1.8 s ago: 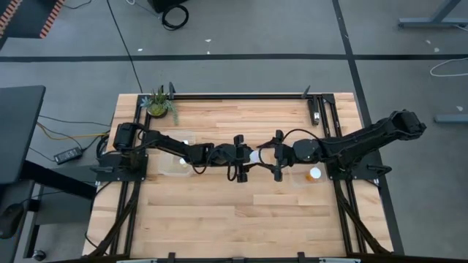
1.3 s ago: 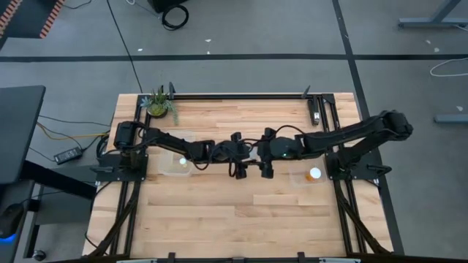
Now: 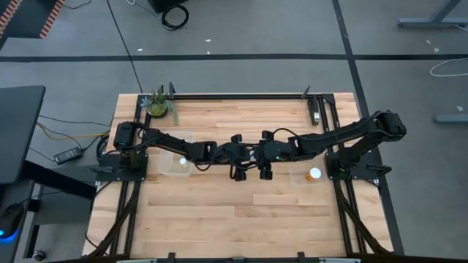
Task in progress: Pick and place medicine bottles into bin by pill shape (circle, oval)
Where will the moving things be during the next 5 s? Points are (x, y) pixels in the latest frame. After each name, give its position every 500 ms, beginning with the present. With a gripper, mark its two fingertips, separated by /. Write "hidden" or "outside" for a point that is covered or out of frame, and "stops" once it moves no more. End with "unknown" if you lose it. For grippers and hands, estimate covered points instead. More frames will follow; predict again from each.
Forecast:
amber medicine bottle with white cap: (254, 157) (260, 157) (276, 161) (284, 162) (292, 164) (298, 165) stops
robot's left gripper: (254, 153)/(255, 162) (253, 151)/(254, 164) (251, 152)/(253, 164) (251, 153)/(252, 163) (251, 153)/(252, 163) (251, 154)/(252, 163) (250, 154)/(251, 163) (249, 155)/(249, 163) (242, 156)/(242, 164) (238, 160)/(238, 168) (225, 156)/(224, 164)
robot's right gripper: (250, 162)/(251, 151) (257, 160)/(258, 149) (272, 167)/(273, 156) (288, 166)/(290, 155) (295, 166)/(298, 157) (295, 169)/(300, 161) (295, 168)/(300, 160) (295, 169)/(301, 159) (291, 167)/(295, 155) (287, 170)/(286, 158) (287, 165)/(285, 155)

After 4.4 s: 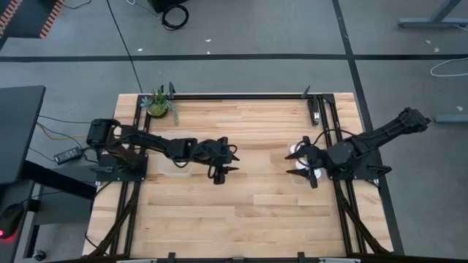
robot's left gripper: (239, 161)/(239, 169) (228, 157)/(227, 165) (217, 152)/(217, 160) (213, 150)/(213, 158) (205, 149)/(205, 157) (192, 144)/(193, 152) (192, 149)/(193, 156) (186, 145)/(187, 153) (183, 146)/(184, 153) stops
robot's right gripper: (287, 171)/(285, 159) (288, 166)/(286, 156) (287, 159)/(285, 149) (288, 159)/(287, 149) (287, 161)/(285, 152) (291, 160)/(289, 151) (289, 162)/(287, 153) (291, 162)/(289, 153) (289, 164)/(287, 156) (287, 160)/(287, 152) (287, 160)/(287, 152)

